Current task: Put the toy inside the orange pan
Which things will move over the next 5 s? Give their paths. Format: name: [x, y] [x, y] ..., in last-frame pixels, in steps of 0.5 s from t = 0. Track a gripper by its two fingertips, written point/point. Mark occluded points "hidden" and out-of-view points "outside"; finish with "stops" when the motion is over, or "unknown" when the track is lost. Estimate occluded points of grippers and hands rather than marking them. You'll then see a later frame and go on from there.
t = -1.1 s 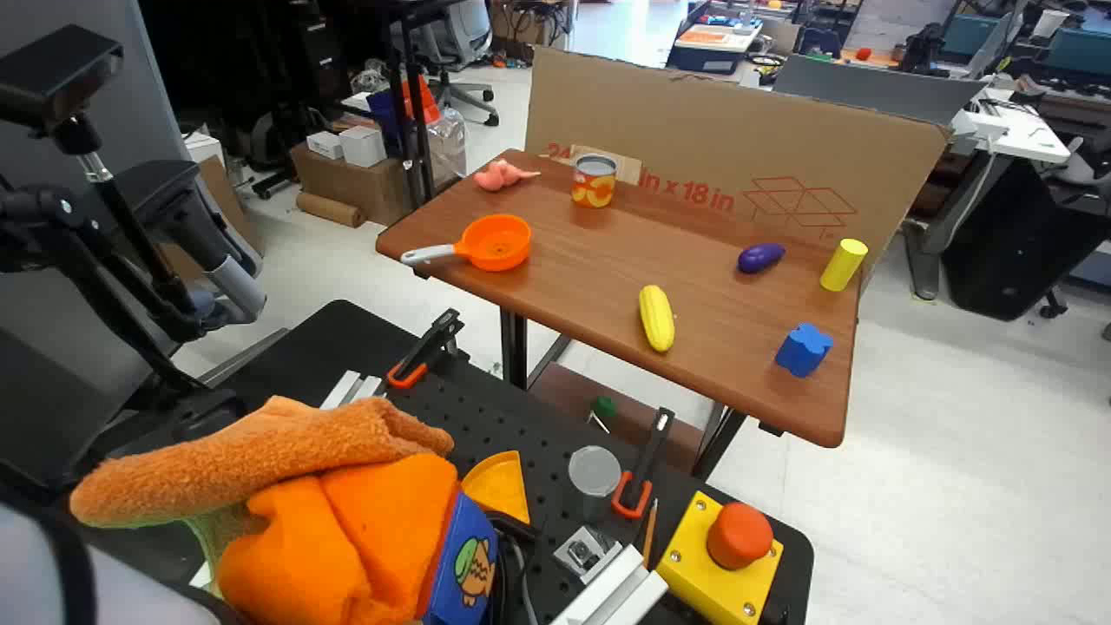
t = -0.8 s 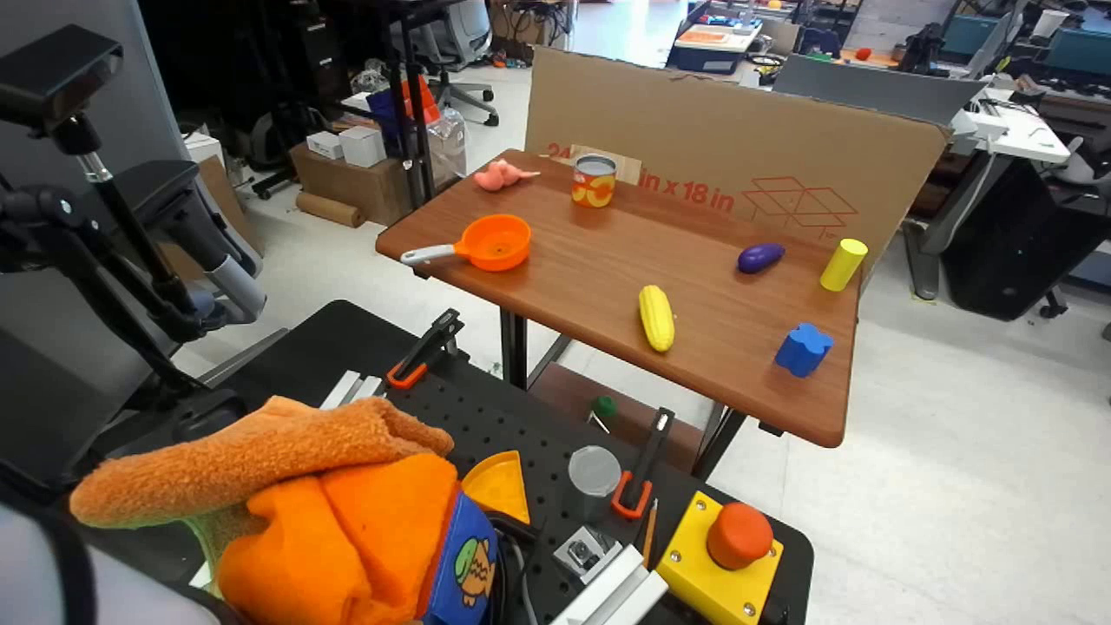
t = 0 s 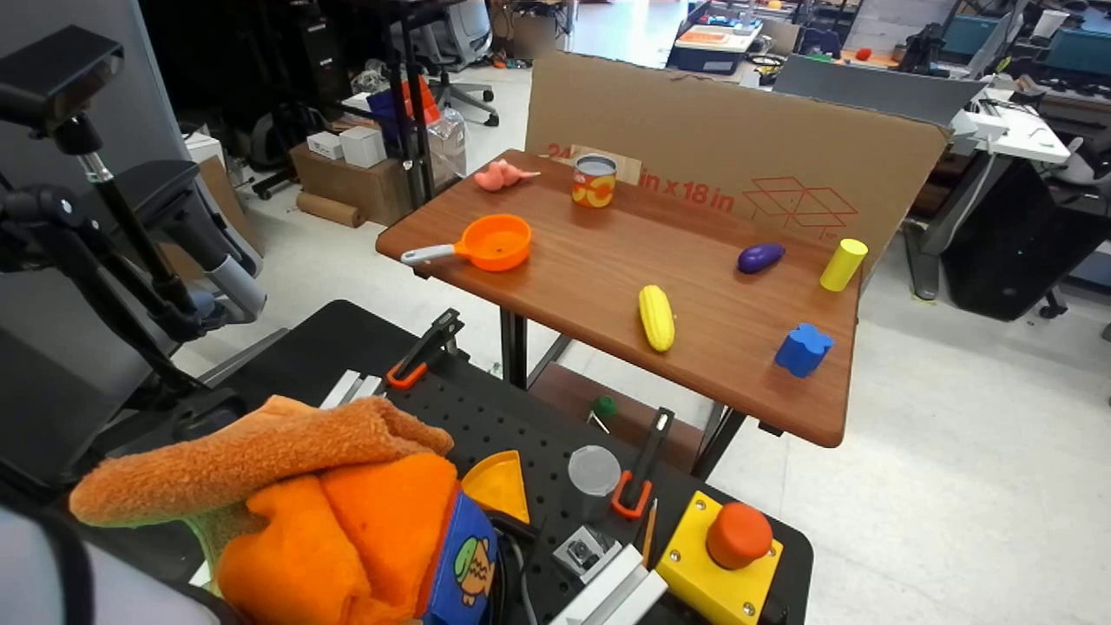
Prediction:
pink plush toy: [502, 175] [502, 175] [502, 175] [501, 175] [494, 172] [472, 153] [442, 111] [454, 127] [475, 176] [480, 204] [483, 224]
gripper: outside [533, 41]/[470, 20] [530, 129]/[476, 115] [537, 169]/[489, 157] [515, 182]/[493, 177] [476, 145]/[469, 144] [441, 91]/[433, 89] [471, 136]/[462, 133] [492, 190]/[484, 187] [495, 224]/[487, 222] [503, 240]/[482, 233]

